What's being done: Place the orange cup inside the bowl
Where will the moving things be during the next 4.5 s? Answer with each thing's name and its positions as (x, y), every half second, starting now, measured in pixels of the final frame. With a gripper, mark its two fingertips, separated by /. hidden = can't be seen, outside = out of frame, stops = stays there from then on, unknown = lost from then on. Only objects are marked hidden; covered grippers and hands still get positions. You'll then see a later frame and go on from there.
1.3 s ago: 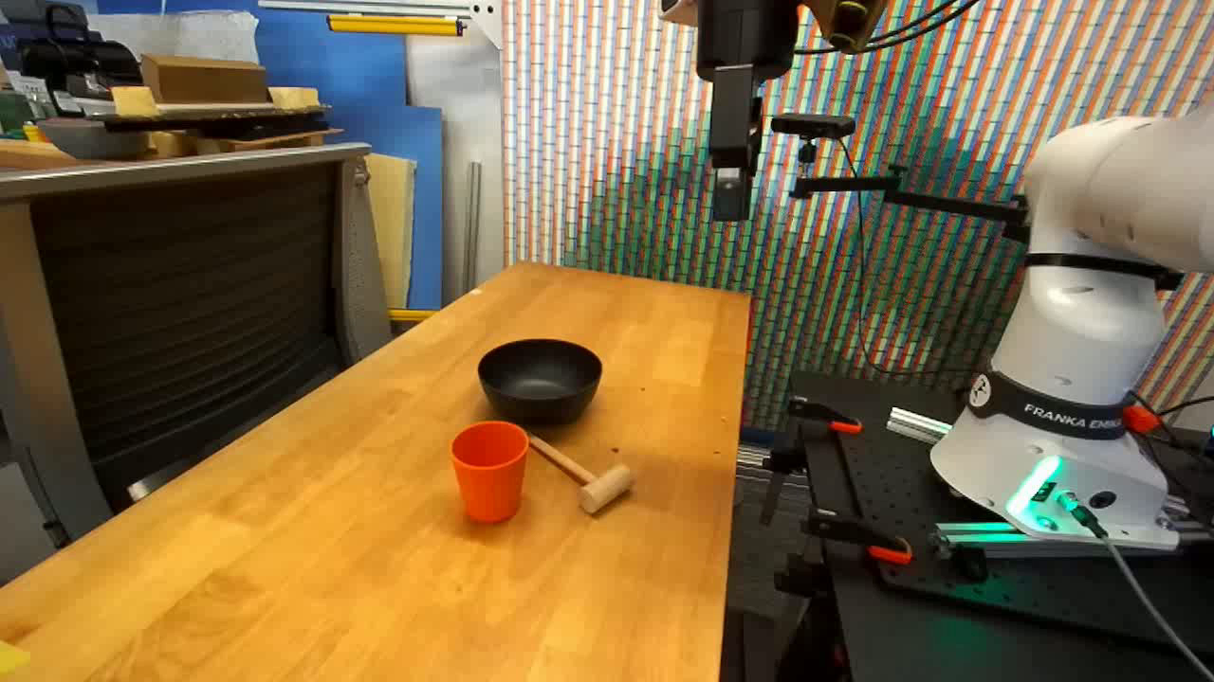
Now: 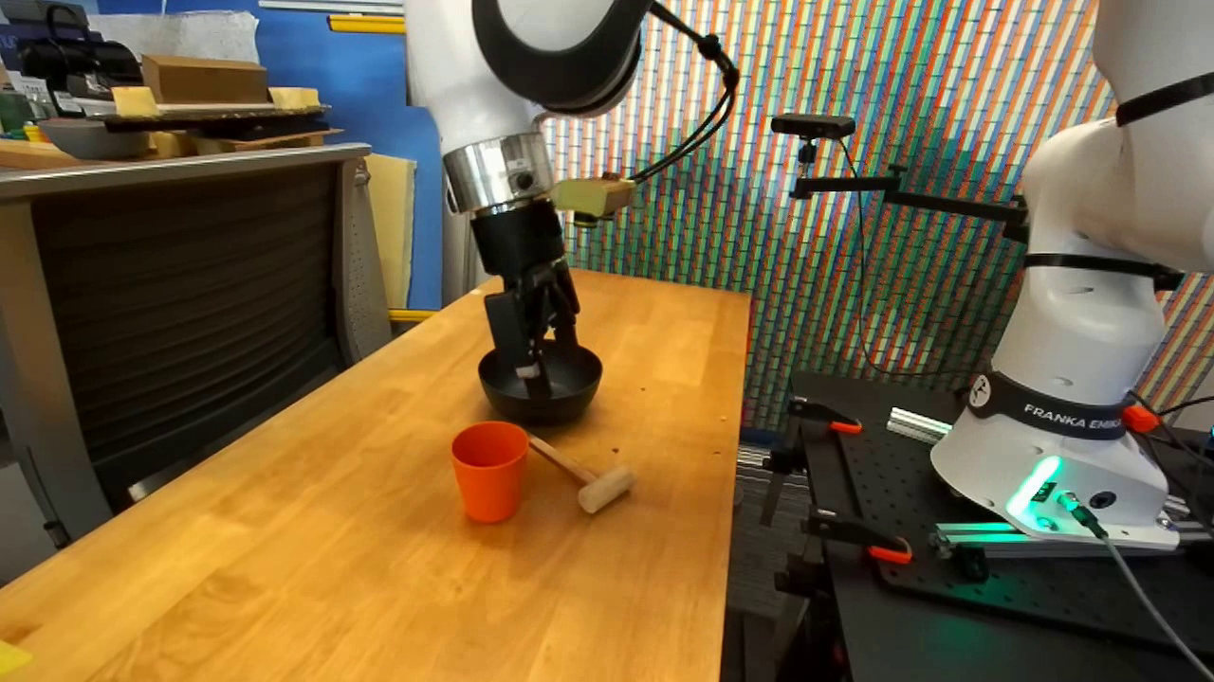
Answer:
orange cup: (489, 472) (489, 472) (489, 472) (485, 463) (493, 375) (524, 326) (538, 353) (540, 368) (539, 374) (539, 379)
robot gripper: (541, 398)/(569, 358) (503, 457)/(534, 415) (503, 460)/(518, 439) (501, 446)/(509, 435) (510, 360)/(515, 353) (542, 316)/(549, 310) (557, 344)/(565, 338) (542, 331)/(560, 320) (518, 299)/(551, 282) (495, 269)/(543, 246)

